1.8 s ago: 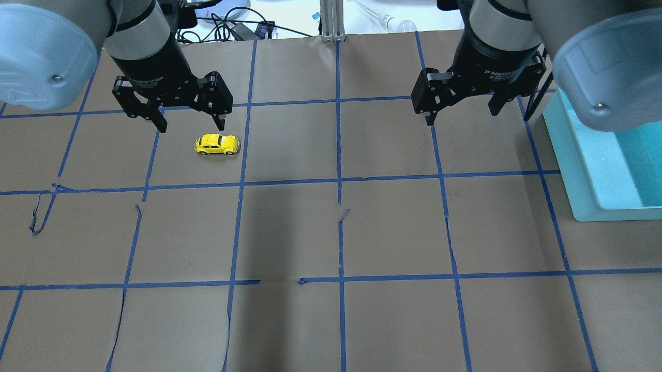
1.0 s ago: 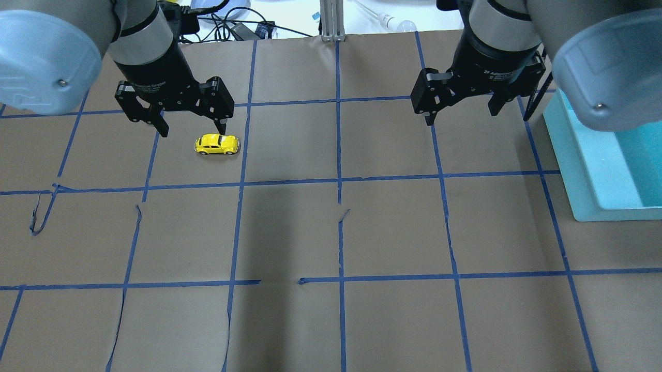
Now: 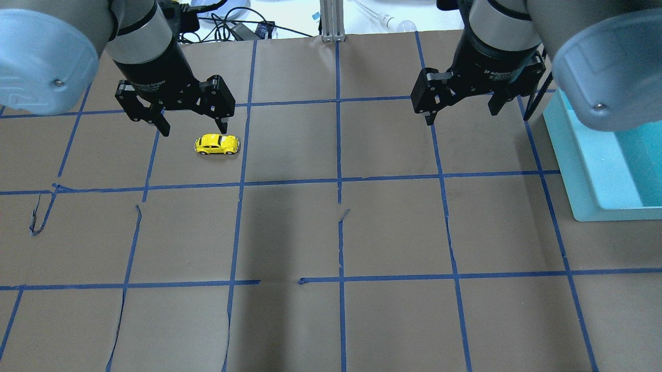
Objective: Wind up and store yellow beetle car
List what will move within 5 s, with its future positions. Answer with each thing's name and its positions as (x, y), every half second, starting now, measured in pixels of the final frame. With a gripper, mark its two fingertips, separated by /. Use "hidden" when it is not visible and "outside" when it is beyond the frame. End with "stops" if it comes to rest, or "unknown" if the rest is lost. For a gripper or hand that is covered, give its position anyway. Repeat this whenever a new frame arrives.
robot's left gripper: (170, 132)/(223, 129) (166, 129)/(219, 128) (162, 128)/(214, 127) (160, 128)/(212, 127) (155, 130)/(206, 127) (150, 132)/(200, 115) (134, 150)/(176, 123) (159, 150)/(185, 118) (185, 146)/(202, 114) (198, 149)/(209, 119) (205, 157)/(214, 127)

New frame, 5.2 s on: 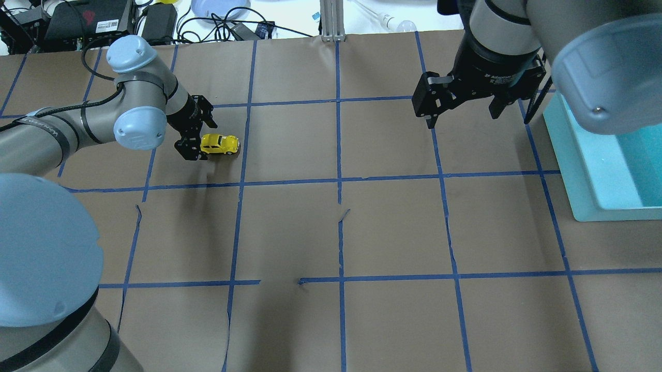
yellow beetle toy car: (217, 145) (217, 146) (223, 142) (234, 138) (238, 141) (238, 144) (235, 145) (228, 146) (218, 145) (208, 145) (201, 146)
robot's left gripper: (206, 158)/(214, 129) (209, 156)/(215, 134) (214, 149)/(218, 135) (229, 143)/(231, 129) (234, 148)/(235, 134) (234, 150)/(235, 137) (230, 151)/(231, 137) (224, 151)/(225, 138) (213, 150)/(214, 136) (203, 151)/(205, 137) (196, 152)/(199, 139)
robot's right gripper: (431, 122)/(489, 114) (428, 117)/(487, 110) (426, 105)/(485, 105) (426, 105)/(485, 104) (426, 106)/(485, 106) (429, 107)/(488, 105) (429, 107)/(489, 105) (428, 107)/(487, 104) (428, 108)/(484, 100) (427, 110)/(483, 102) (427, 116)/(484, 111)

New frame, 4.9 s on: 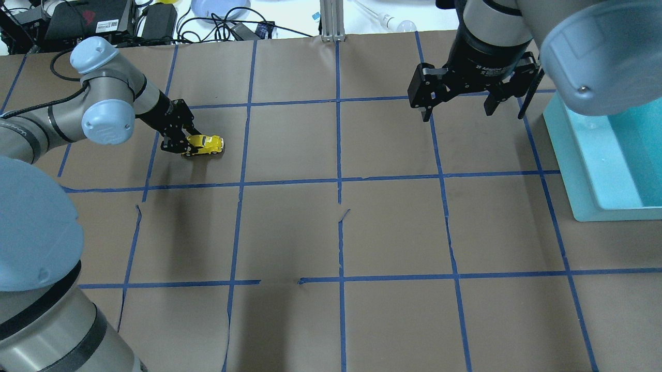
yellow beetle toy car: (202, 146) (199, 146) (198, 147) (252, 144) (313, 141) (417, 136) (479, 132) (503, 130) (518, 129) stops
robot's left gripper: (197, 152)/(200, 139) (193, 153)/(196, 139) (189, 155)/(192, 141) (184, 155)/(188, 130) (170, 132)/(184, 105) (125, 110)/(167, 90) (128, 110)/(179, 100) (149, 120)/(200, 116) (148, 114)/(198, 114) (152, 115)/(201, 115) (153, 118)/(202, 118)
robot's right gripper: (427, 115)/(484, 111) (427, 116)/(484, 112) (427, 116)/(484, 111) (426, 116)/(484, 111) (427, 117)/(485, 112) (430, 120)/(485, 110) (418, 135)/(467, 125) (410, 151)/(451, 136) (431, 162)/(445, 131) (486, 148)/(477, 116) (521, 140)/(504, 111)

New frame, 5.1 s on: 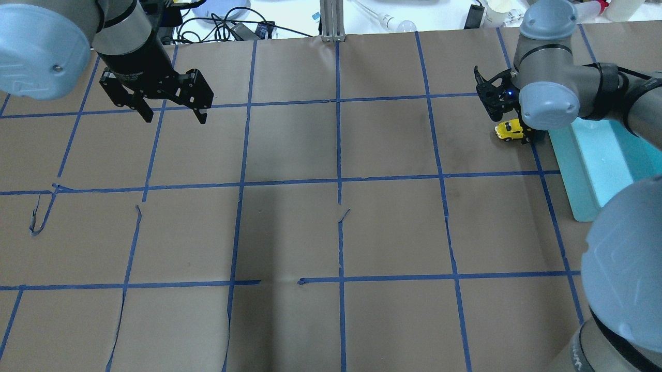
yellow beetle toy car: (517, 129) (517, 129) (517, 129) (519, 131) (519, 129) (512, 119) (551, 105) (601, 118) (616, 135) (609, 144) (603, 152)
robot's left gripper: (153, 119)/(203, 119) (156, 123)/(205, 123) (157, 128)/(206, 128) (156, 127)/(205, 127) (154, 128)/(204, 128) (154, 127)/(203, 127) (148, 123)/(198, 123) (139, 120)/(189, 120) (137, 122)/(188, 122) (139, 124)/(189, 124) (141, 126)/(192, 126)
robot's right gripper: (524, 140)/(508, 111) (528, 143)/(519, 113) (525, 142)/(517, 115) (523, 142)/(517, 121) (522, 137)/(519, 123) (513, 123)/(510, 109) (549, 107)/(545, 90) (627, 122)/(621, 105) (612, 147)/(607, 133) (613, 150)/(607, 133) (651, 136)/(636, 99)

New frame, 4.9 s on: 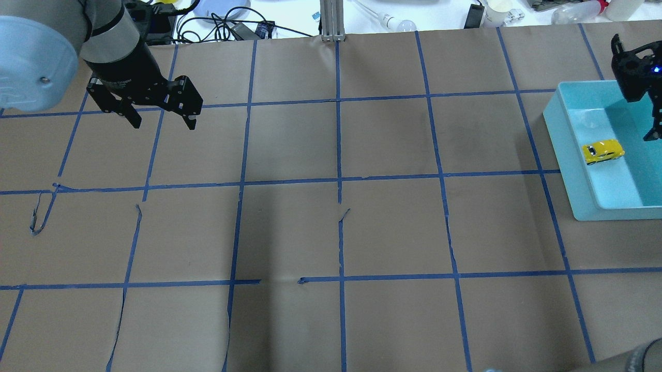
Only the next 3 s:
robot's right gripper: (647, 139)/(632, 103) (655, 126)/(647, 83) (553, 114)/(571, 74) (479, 102)/(527, 83) (469, 94)/(524, 89) (472, 79)/(529, 76) (453, 78)/(509, 76)

